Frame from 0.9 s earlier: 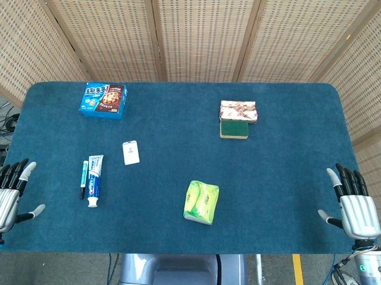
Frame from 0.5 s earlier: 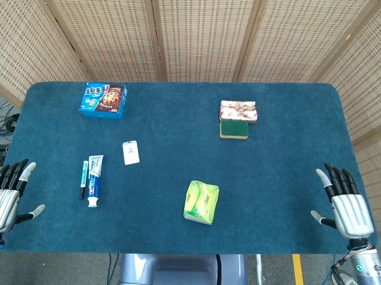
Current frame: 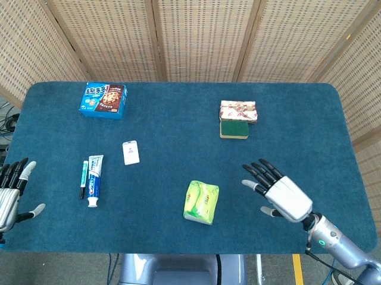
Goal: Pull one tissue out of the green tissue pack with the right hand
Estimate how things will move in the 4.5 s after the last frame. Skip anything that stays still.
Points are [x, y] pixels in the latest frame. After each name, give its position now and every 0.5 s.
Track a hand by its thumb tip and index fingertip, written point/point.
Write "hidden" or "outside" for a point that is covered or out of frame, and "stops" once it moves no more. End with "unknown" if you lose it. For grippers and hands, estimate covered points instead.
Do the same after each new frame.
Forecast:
white tissue: [202, 200] [202, 200] [202, 200] [202, 200] [202, 197] [205, 184] [229, 137] [235, 142] [235, 148] [235, 148]
left robot hand: [44, 205]/[35, 162] [40, 205]/[29, 162] [40, 206]/[29, 162] [39, 205]/[27, 162] [39, 205]/[27, 162] [38, 205]/[26, 162] [38, 204]/[25, 161] [39, 205]/[27, 161] [38, 205]/[25, 161] [36, 204]/[21, 160]
right robot hand: [261, 208]/[243, 182] [215, 213]/[201, 198] [206, 208]/[194, 197] [203, 204]/[195, 197] [200, 195]/[196, 190] [206, 168]/[201, 162] [239, 124]/[237, 112] [236, 143]/[233, 135] [247, 167]/[231, 134] [280, 172]/[277, 131]

